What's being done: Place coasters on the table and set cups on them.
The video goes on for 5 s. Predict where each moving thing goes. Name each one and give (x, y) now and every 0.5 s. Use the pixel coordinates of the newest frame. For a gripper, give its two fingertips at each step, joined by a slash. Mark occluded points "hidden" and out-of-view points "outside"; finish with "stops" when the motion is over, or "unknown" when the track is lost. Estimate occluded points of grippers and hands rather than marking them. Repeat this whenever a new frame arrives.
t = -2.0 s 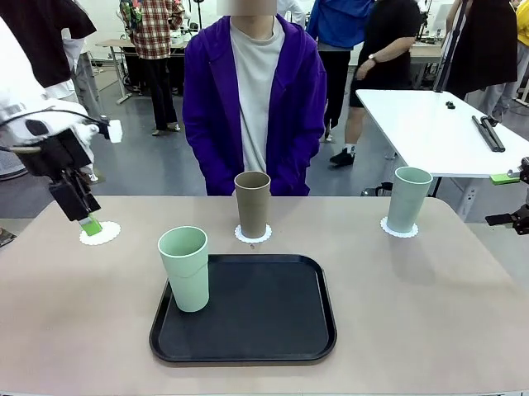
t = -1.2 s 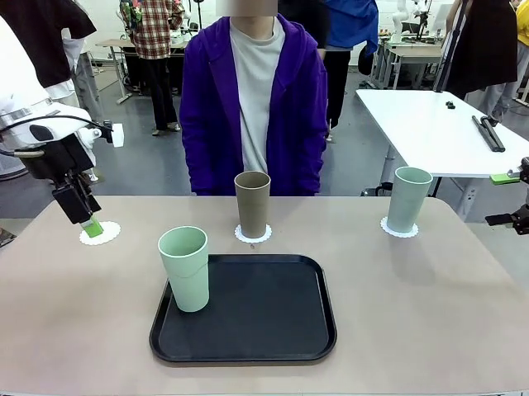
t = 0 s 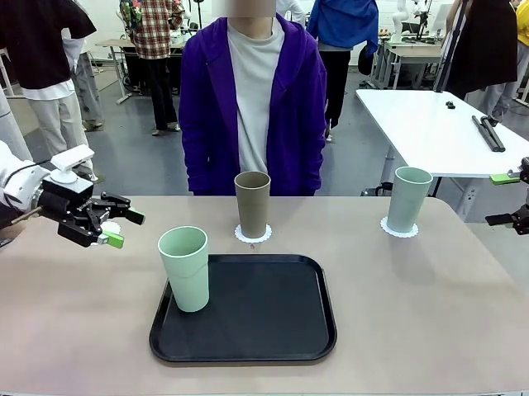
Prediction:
light green cup: (185, 268) (185, 268) (185, 268) (185, 268) (185, 268) (185, 268) (185, 268) (185, 268) (172, 233) (159, 198) (146, 163)
robot's left gripper: (122, 243)/(143, 221) (123, 249)/(144, 227) (126, 255)/(146, 233) (138, 268)/(159, 245) (146, 279)/(169, 254) (156, 282)/(180, 257) (166, 285)/(191, 260) (177, 292)/(203, 267) (200, 287)/(204, 283) (185, 264)/(201, 244) (159, 183)/(170, 167)

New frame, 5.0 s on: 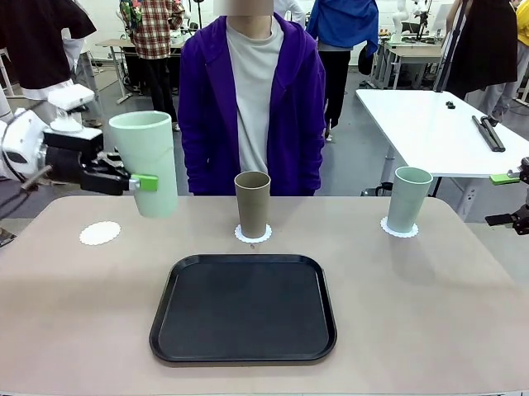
light green cup: (146, 163) (150, 171) (126, 167) (106, 161) (86, 155) (70, 150) (70, 151) (81, 171) (87, 189) (88, 197) (88, 202)
robot's left gripper: (159, 183)/(170, 167) (161, 189)/(172, 173) (139, 184)/(144, 170) (107, 165)/(105, 155) (91, 164)/(87, 155) (90, 163)/(86, 155) (90, 165)/(86, 156) (96, 187)/(95, 176) (101, 204)/(103, 192) (98, 212)/(102, 200) (99, 217)/(104, 204)

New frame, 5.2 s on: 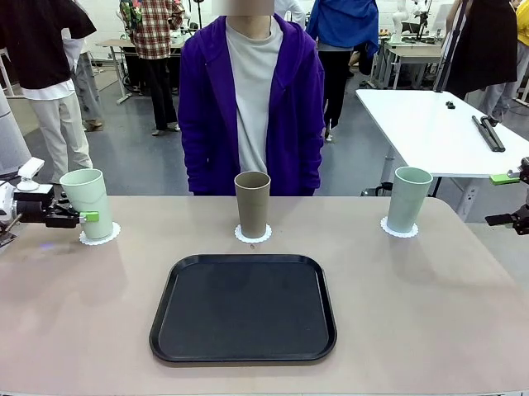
robot's left gripper: (100, 218)/(105, 205) (100, 221)/(106, 206) (98, 223)/(105, 207) (95, 228)/(102, 211) (83, 232)/(91, 214) (64, 227)/(69, 209) (31, 201)/(23, 186) (19, 197)/(13, 183) (34, 197)/(29, 180) stops

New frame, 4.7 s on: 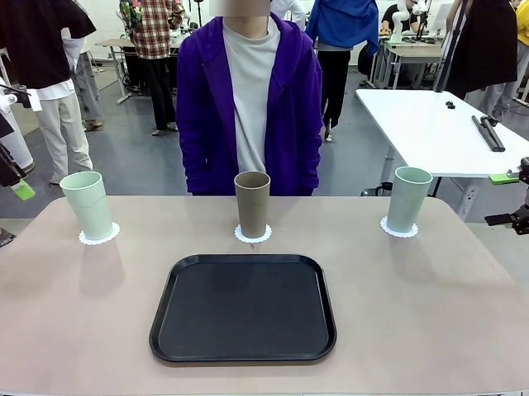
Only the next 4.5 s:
robot's left gripper: (30, 196)/(25, 180) (35, 197)/(20, 184) (33, 231)/(4, 227) (38, 217)/(17, 225) outside outside outside stops

